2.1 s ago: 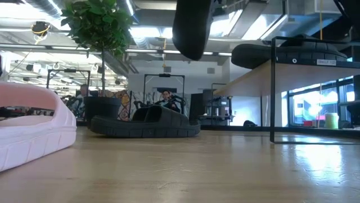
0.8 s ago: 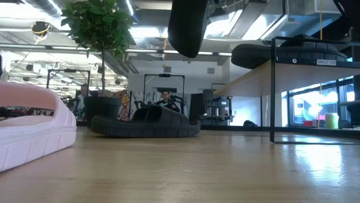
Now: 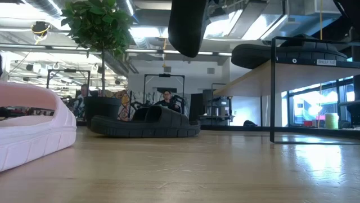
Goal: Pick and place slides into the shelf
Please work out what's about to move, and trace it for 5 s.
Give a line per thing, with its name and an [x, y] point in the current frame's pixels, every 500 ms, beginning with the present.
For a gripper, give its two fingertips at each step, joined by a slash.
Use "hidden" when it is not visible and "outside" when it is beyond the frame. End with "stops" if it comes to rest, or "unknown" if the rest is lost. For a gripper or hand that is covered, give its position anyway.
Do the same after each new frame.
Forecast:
black slide sandal: [189, 10] [188, 10] [188, 11] [187, 11] [205, 8] [235, 4] [245, 7] [256, 19] [261, 33] [264, 43] [266, 46]
robot's left gripper: outside outside outside outside outside outside outside outside [230, 18]/[229, 20] [234, 32]/[232, 34] [238, 38]/[235, 40]
robot's right gripper: [189, 18]/[190, 18] [190, 18]/[192, 19] [190, 18]/[194, 20] outside/[217, 3] outside outside outside outside outside outside outside

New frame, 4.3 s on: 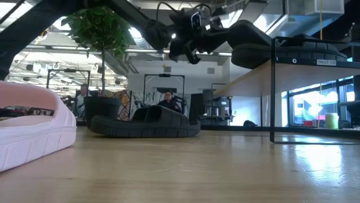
black slide sandal: [263, 42] [265, 45] [267, 48] [269, 52] [268, 57] [267, 61] stops
robot's left gripper: [234, 29]/[232, 31] [238, 37]/[235, 40] [238, 35]/[232, 39] [237, 42]/[229, 44] [237, 45]/[228, 45] [231, 50]/[226, 45] [198, 31]/[199, 20] [169, 11]/outside [168, 2]/outside stops
robot's right gripper: outside outside outside outside outside outside outside [251, 27]/[250, 31] [256, 65]/[252, 66] [270, 72]/[264, 75] [275, 64]/[270, 68]

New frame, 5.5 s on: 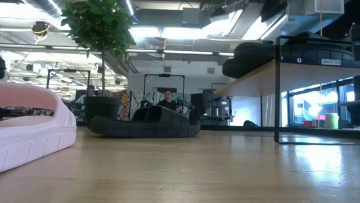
robot's left gripper: outside outside [119, 33]/[128, 16] [105, 74]/[124, 55] [98, 89]/[120, 70] [88, 107]/[115, 90] [77, 130]/[107, 117] [82, 135]/[111, 123] [82, 135]/[110, 123] [82, 135]/[111, 123] [84, 134]/[113, 122]
robot's right gripper: [261, 15]/[262, 23] outside outside/[256, 2] stops

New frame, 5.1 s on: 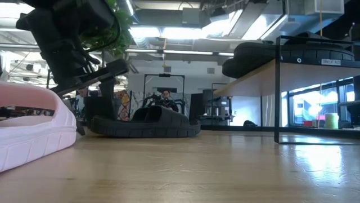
black slide sandal: [146, 123] [146, 123] [154, 96] [162, 70] [170, 43] [196, 22] [219, 22] [242, 30] [248, 43] [252, 54] [252, 60]
robot's left gripper: [85, 134]/[113, 122] [91, 132]/[109, 124] [98, 128]/[102, 127] [117, 98]/[118, 97] [128, 54]/[128, 53] [156, 33]/[157, 32] [181, 35]/[182, 34] [206, 39]/[206, 39] [217, 54]/[217, 54] [216, 58]/[217, 57] [215, 64]/[216, 63]
robot's right gripper: outside/[255, 2] outside/[255, 2] outside/[255, 2] outside/[255, 1] outside/[255, 1] outside/[255, 1] [276, 7]/[275, 15] [301, 0]/[297, 8] outside/[305, 3] stops

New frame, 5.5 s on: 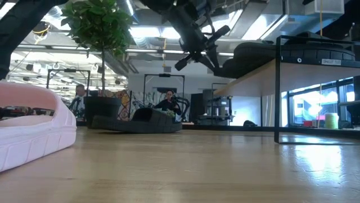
black slide sandal: [252, 67] [252, 70] [252, 72] [250, 72] stops
robot's left gripper: [219, 72]/[219, 72] [217, 75]/[221, 72] [216, 76]/[226, 69] [209, 80]/[220, 72] [201, 64]/[212, 56] [193, 18]/[204, 7] outside [180, 3]/outside [173, 14]/[185, 5] [172, 16]/[184, 8] [170, 17]/[182, 9]
robot's right gripper: outside/[306, 4] outside/[307, 4] outside/[307, 4] outside/[309, 5] outside/[312, 6] outside/[312, 6] outside [254, 28]/[247, 31] [245, 50]/[240, 53] [248, 58]/[241, 62] [251, 65]/[245, 68]

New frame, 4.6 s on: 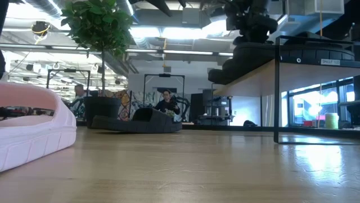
robot's left gripper: [172, 16]/[184, 8] [170, 17]/[182, 9] [170, 17]/[182, 9] [170, 17]/[182, 9] [170, 17]/[182, 9] [170, 17]/[182, 9] [171, 16]/[182, 8] [173, 10]/outside [128, 23]/[146, 18] [95, 54]/[115, 57] [101, 76]/[119, 77]
robot's right gripper: [247, 60]/[241, 64] [252, 65]/[246, 68] [256, 65]/[250, 68] [257, 65]/[251, 68] [259, 64]/[252, 66] [257, 62]/[250, 64] [256, 10]/[253, 20] outside outside outside/[278, 8] outside

